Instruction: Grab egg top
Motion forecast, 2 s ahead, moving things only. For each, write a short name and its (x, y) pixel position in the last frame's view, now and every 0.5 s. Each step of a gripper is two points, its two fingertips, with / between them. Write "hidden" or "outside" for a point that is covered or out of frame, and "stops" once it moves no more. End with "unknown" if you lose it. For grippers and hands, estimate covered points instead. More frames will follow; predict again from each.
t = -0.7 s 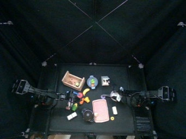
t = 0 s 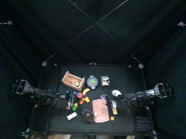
robot's right gripper: (105, 106)/(105, 100) (100, 117)/(98, 110) (97, 120)/(95, 113) (96, 119)/(95, 113) (96, 118)/(95, 113)

